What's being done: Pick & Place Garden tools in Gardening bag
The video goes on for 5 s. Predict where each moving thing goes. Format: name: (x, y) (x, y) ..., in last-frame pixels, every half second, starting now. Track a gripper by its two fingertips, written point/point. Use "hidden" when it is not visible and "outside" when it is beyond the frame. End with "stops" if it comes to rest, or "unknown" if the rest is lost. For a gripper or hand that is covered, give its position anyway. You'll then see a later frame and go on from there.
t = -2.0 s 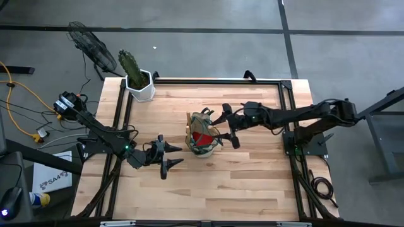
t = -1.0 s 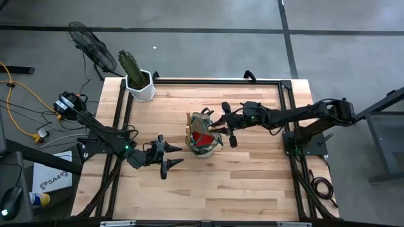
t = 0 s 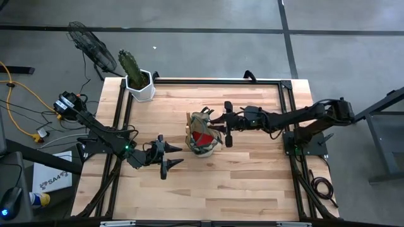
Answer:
green and beige gardening bag: (203, 134) (202, 134) (201, 134) (199, 134) (197, 135) stops
robot's left gripper: (182, 150)/(184, 160) (182, 151)/(184, 161) (182, 151)/(184, 160) (184, 151)/(186, 161) (197, 155)/(199, 166) (203, 152)/(206, 163) (206, 144)/(208, 154) (202, 141)/(203, 151) (200, 141)/(202, 151) (201, 146)/(201, 151) (193, 153)/(193, 154)
robot's right gripper: (208, 125)/(208, 123) (206, 123)/(207, 121) (206, 118)/(206, 116) (201, 122)/(202, 120) (201, 122)/(201, 121) (200, 125)/(201, 123) stops

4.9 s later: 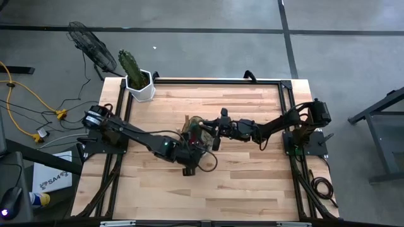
green and beige gardening bag: (196, 137) (190, 138) (188, 138) (189, 139) (190, 139) (193, 138) (196, 138) (199, 138) (204, 137) (198, 135) (196, 134)
robot's left gripper: (196, 153)/(196, 155) (187, 150)/(187, 151) (183, 150)/(183, 150) (184, 151)/(184, 151) (186, 152)/(186, 152) (193, 152)/(193, 152) (194, 149)/(194, 149) (196, 150)/(196, 150) (202, 149)/(202, 149) (198, 149)/(198, 149) (196, 147)/(196, 147)
robot's right gripper: (200, 126)/(201, 124) (200, 131)/(201, 129) (201, 131)/(202, 130) (202, 133)/(202, 131) (202, 131)/(203, 129) (202, 132)/(203, 131) (202, 134)/(203, 132) (207, 126)/(208, 125) (205, 132)/(206, 131) (209, 131)/(209, 131) (208, 135)/(208, 135)

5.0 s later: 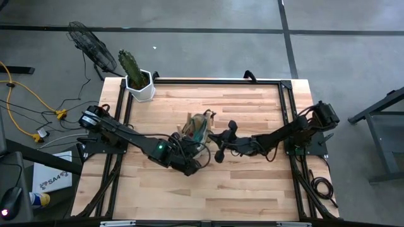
green and beige gardening bag: (196, 134) (191, 136) (188, 138) stops
robot's left gripper: (196, 147)/(196, 147) (188, 151)/(188, 151) (186, 150)/(189, 156) (188, 142)/(194, 150) (178, 138)/(185, 145) (174, 151)/(181, 156) (172, 154)/(179, 159) (171, 153)/(179, 158) (171, 151)/(179, 156) (164, 145)/(171, 151) (160, 140)/(168, 145)
robot's right gripper: (208, 135)/(208, 135) (210, 137)/(211, 133) (210, 142)/(211, 135) (211, 143)/(211, 135) (212, 140)/(211, 132) (209, 136)/(209, 128) (208, 140)/(207, 132) (204, 135)/(203, 127) (206, 146)/(203, 139) (204, 125)/(204, 123) (202, 120)/(202, 119)

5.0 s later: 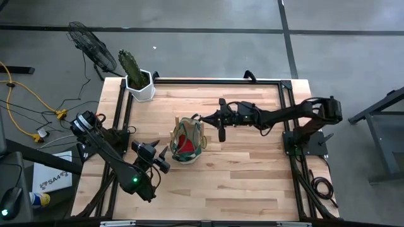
robot's left gripper: (160, 140)/(168, 145) (160, 140)/(167, 145) (159, 143)/(166, 149) (150, 127)/(157, 133) (147, 120)/(152, 126) (149, 126)/(153, 132) (154, 136)/(158, 145) (169, 139)/(171, 149) (156, 130)/(156, 139) (159, 131)/(158, 140) (161, 133)/(160, 138)
robot's right gripper: (202, 120)/(202, 119) (199, 129)/(199, 128) (200, 139)/(200, 139) (212, 133)/(212, 132) (237, 130)/(237, 130) (241, 134)/(241, 133) (241, 133)/(241, 133) (241, 133)/(241, 132) (241, 136)/(241, 135) (236, 136)/(236, 136) (231, 139)/(231, 139)

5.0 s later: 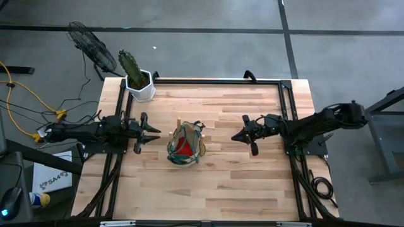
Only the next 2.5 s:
robot's right gripper: (231, 139)/(231, 139) (239, 134)/(239, 134) (243, 135)/(243, 135) (245, 140)/(245, 140) (245, 140)/(245, 140) (244, 132)/(244, 132)

